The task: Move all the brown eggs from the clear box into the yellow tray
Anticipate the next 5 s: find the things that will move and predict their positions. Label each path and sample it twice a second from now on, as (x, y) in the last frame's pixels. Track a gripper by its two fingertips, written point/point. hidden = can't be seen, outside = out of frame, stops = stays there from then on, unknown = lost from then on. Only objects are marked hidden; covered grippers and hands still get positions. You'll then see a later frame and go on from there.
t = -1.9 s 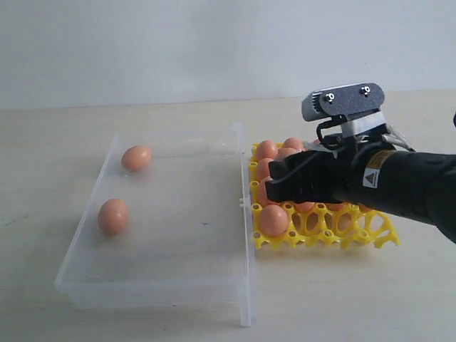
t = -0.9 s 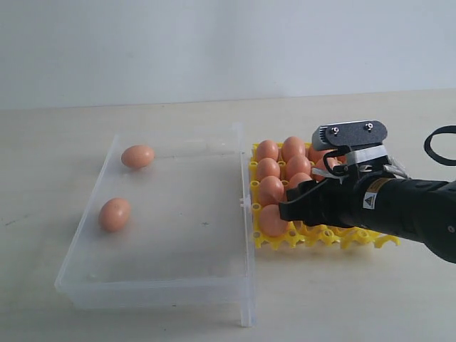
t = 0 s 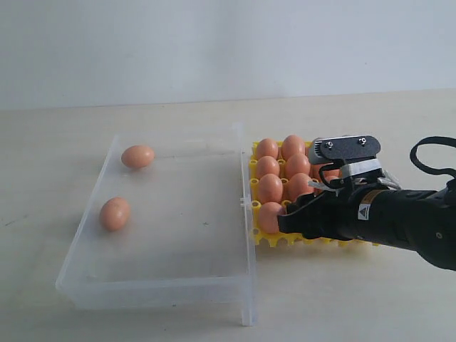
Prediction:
brown egg: (115, 214) (115, 214) (115, 214) (115, 214) (115, 214) (115, 214) (115, 214) (115, 214) (111, 214) (122, 196) (178, 173)
robot's right gripper: (290, 212)/(320, 206) (289, 209)/(319, 203) (287, 207)/(319, 201) (287, 189)/(325, 180) (215, 147)/(245, 137) (138, 153)/(175, 150) (109, 181)/(144, 189) (106, 201)/(140, 208) (96, 205)/(127, 211) (98, 199)/(129, 201) (159, 134)/(192, 131)

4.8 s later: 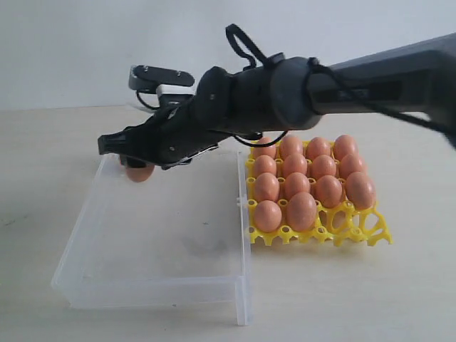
brown egg: (140, 167) (235, 180) (331, 193) hidden hidden hidden (336, 212) stops
robot's right gripper: (124, 157)/(156, 156) (239, 136)/(273, 129) (313, 177)/(346, 172) (314, 193)/(346, 187) (322, 208)/(354, 202) (321, 204)/(356, 197) (313, 186)/(349, 180) (210, 99)/(232, 95) (136, 111)/(167, 118) (123, 125)/(148, 140) (126, 141)/(151, 158)

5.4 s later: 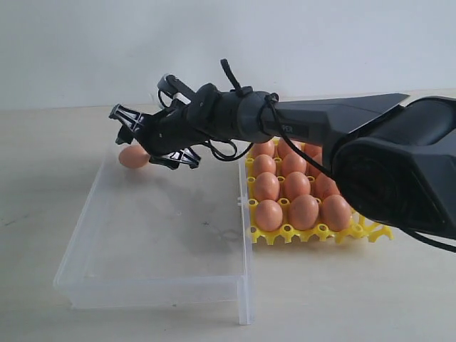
robot's right gripper: (121, 139)/(152, 158) (126, 144)/(157, 162) (121, 145)/(151, 164) (127, 148)/(149, 162) (145, 144)/(145, 144) (127, 125)/(157, 138) (126, 125)/(157, 139) (119, 127)/(150, 141) (120, 142)/(151, 155) (121, 145)/(151, 158) (118, 144)/(148, 159)

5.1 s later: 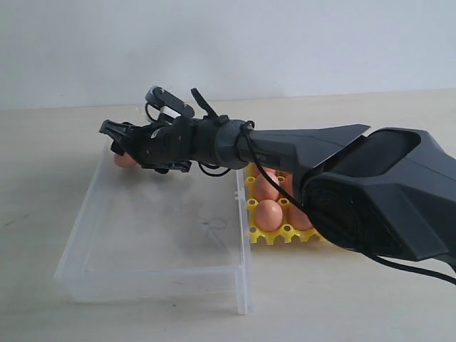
brown egg: (128, 156) (126, 158) (120, 162) (121, 156) (141, 144) (180, 135) hidden (363, 192) hidden hidden hidden
robot's right gripper: (117, 145)/(147, 159) (120, 146)/(143, 157) (109, 155)/(135, 164) (109, 151)/(137, 157) (123, 134)/(153, 134) (187, 126)/(218, 122) (303, 142)/(336, 137) (346, 176)/(380, 172) (361, 188)/(396, 186) (361, 194)/(396, 191) (357, 186)/(391, 185)

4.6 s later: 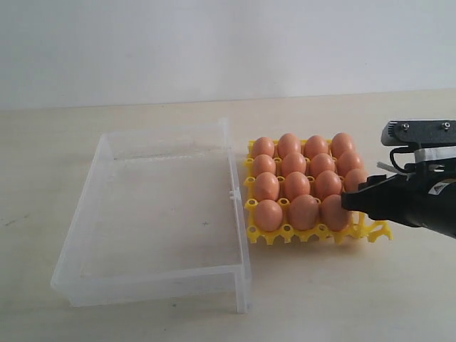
brown egg: (336, 212) (336, 212) (335, 206) (334, 202) stops
robot's right gripper: (360, 192)/(395, 190) (357, 186)/(391, 185) (365, 192)/(370, 192) (360, 173)/(377, 171) (396, 83)/(440, 85) (440, 87)/(440, 87) outside outside outside outside outside

